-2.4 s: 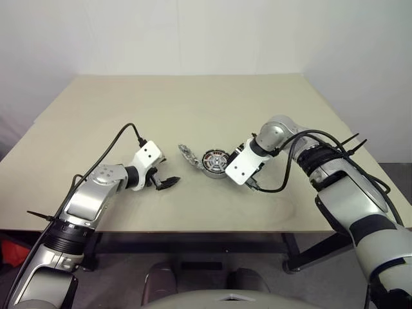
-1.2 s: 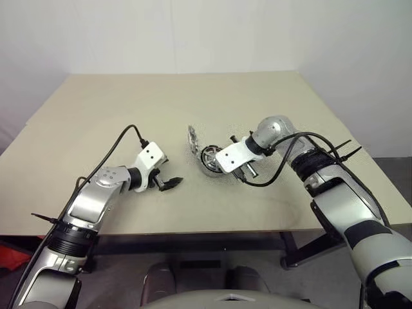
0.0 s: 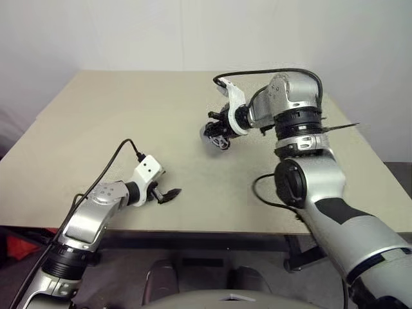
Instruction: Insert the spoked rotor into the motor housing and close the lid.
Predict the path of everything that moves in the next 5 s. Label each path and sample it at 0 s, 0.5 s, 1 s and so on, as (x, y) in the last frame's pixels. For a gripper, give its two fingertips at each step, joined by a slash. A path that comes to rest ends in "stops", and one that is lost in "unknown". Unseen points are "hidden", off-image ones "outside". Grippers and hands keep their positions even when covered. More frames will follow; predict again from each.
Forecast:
round grey motor housing: (214, 136) (229, 137) (247, 133) (238, 139) (233, 148) (230, 155) (228, 156) (234, 159) (229, 159) stops
round grey hinged lid: hidden hidden hidden hidden hidden hidden (245, 130) (253, 135) (246, 133) stops
spoked rotor: (218, 138) (231, 138) (248, 135) (240, 140) (234, 148) (231, 154) (228, 153) (234, 156) (229, 156) stops
left gripper: (182, 189)/(165, 171) (178, 191)/(162, 173) (177, 191)/(160, 173) (177, 191)/(160, 173) (177, 190)/(160, 172) (177, 190)/(160, 172) (177, 188)/(160, 170) (179, 183)/(163, 165) (182, 180)/(167, 163) stops
right gripper: (204, 134)/(208, 127) (217, 131)/(223, 126) (236, 125)/(242, 121) (226, 131)/(233, 127) (220, 140)/(227, 135) (217, 147)/(224, 141) (211, 141)/(220, 133) (216, 125)/(220, 121) (241, 161)/(236, 152) (238, 165)/(232, 157) (236, 167)/(231, 158)

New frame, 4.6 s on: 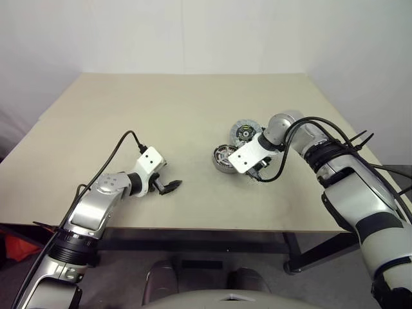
round grey motor housing: (227, 159) (227, 159) (225, 160) (220, 159) (211, 158) (208, 161) (198, 165) stops
round grey hinged lid: (246, 133) (243, 132) (241, 132) (242, 143) (238, 166) (239, 168) (227, 156) (228, 156) (227, 156) (219, 159) (206, 164)
spoked rotor: (227, 156) (227, 156) (226, 157) (222, 157) (214, 157) (210, 158) (198, 162) (199, 163) (198, 163) hidden hidden
right gripper: (237, 166)/(232, 158) (236, 167)/(230, 159) (234, 168)/(228, 160) (225, 168)/(222, 161) (212, 167)/(214, 159) (205, 169)/(209, 162) (195, 169)/(199, 162) (212, 160)/(221, 149) (238, 163)/(243, 157) (226, 163)/(229, 158) (205, 164)/(209, 159)

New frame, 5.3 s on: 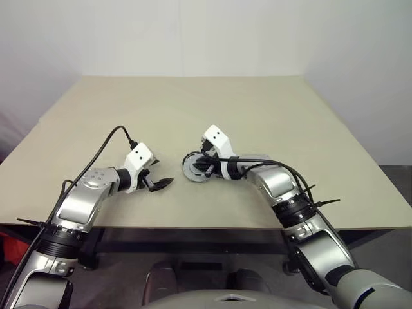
round grey motor housing: (198, 166) (198, 166) (198, 166) (197, 166) (196, 167) (195, 166) (194, 165) (192, 164) (192, 163) stops
round grey hinged lid: (198, 167) (198, 167) (198, 167) (198, 168) (199, 171) (197, 167) (194, 162) (192, 161) (192, 160) stops
left gripper: (174, 178)/(160, 161) (170, 183)/(157, 165) (159, 185)/(148, 166) (158, 186)/(147, 166) (157, 184)/(146, 166) (157, 185)/(145, 166) (157, 186)/(145, 167) stops
right gripper: (192, 165)/(196, 160) (194, 164)/(197, 159) (193, 167)/(197, 158) (189, 170)/(198, 152) (189, 176)/(198, 156) (186, 172)/(197, 154) (183, 165)/(194, 150) (181, 163)/(194, 148) (180, 161)/(193, 146) (179, 160)/(191, 145) (177, 160)/(189, 144)

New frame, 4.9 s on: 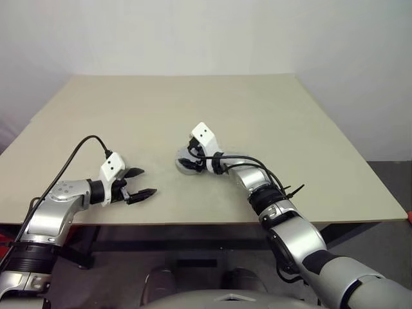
left gripper: (157, 190)/(145, 171) (173, 175)/(163, 163) (193, 158)/(185, 154) (189, 154)/(183, 161) (188, 155)/(183, 164) (190, 157)/(184, 165) (192, 157)/(184, 166) (193, 157)/(185, 166) (193, 158)/(185, 167) (189, 159)/(181, 168) (188, 159)/(180, 169)
right gripper: (178, 160)/(189, 144) (178, 161)/(190, 145) (180, 161)/(191, 145) (180, 161)/(191, 145) (181, 161)/(193, 145) (184, 162)/(198, 146) (191, 161)/(205, 145) (201, 158)/(214, 151) (212, 155)/(223, 162) (203, 156)/(215, 165) (191, 154)/(203, 166)

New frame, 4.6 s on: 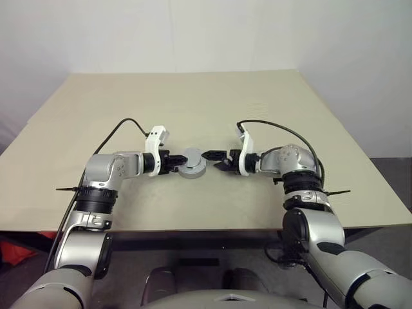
round grey motor housing: (191, 163) (187, 163) (180, 163) (173, 162) (173, 159) (177, 149) (182, 127) (183, 116) (173, 115) (175, 116) (176, 117)
round grey hinged lid: (191, 160) (187, 160) (180, 160) (173, 159) (173, 156) (177, 145) (182, 124) (183, 113) (172, 111) (175, 112) (176, 114)
left gripper: (188, 159)/(180, 169) (188, 159)/(180, 169) (187, 155)/(180, 166) (187, 152)/(179, 164) (186, 149)/(178, 161) (178, 142)/(172, 154) (164, 134)/(159, 144) (147, 130)/(142, 139) (157, 118)/(156, 134) (167, 111)/(169, 131) (177, 105)/(177, 124)
right gripper: (201, 155)/(213, 165) (188, 154)/(201, 166) (185, 156)/(194, 164) (182, 158)/(187, 163) (183, 153)/(187, 158) (186, 143)/(190, 148) (192, 124)/(195, 131) (194, 113)/(198, 121) (185, 111)/(189, 120) (186, 111)/(190, 121) (187, 113)/(192, 122)

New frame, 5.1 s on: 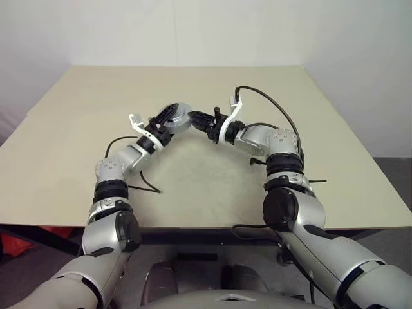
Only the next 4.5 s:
round grey motor housing: (176, 118) (175, 117) (143, 124) (111, 132) (103, 145) (99, 151) (97, 159) (102, 157) (107, 155) (110, 154)
round grey hinged lid: (176, 114) (175, 113) (143, 121) (111, 129) (102, 143) (98, 148) (97, 156) (101, 155) (106, 153) (109, 152)
left gripper: (178, 104)/(178, 122) (177, 106)/(178, 121) (144, 114)/(146, 128) (111, 122)/(115, 135) (100, 135)/(105, 147) (93, 135)/(99, 155) (94, 161)/(93, 181) (130, 159)/(123, 167) (166, 156)/(153, 153) (194, 154)/(178, 142)
right gripper: (187, 113)/(192, 122) (187, 113)/(191, 122) (194, 110)/(200, 121) (202, 107)/(208, 121) (203, 107)/(210, 121) (204, 107)/(210, 121) (204, 111)/(210, 124) (217, 126)/(225, 131) (230, 141)/(240, 139) (239, 153)/(251, 144)

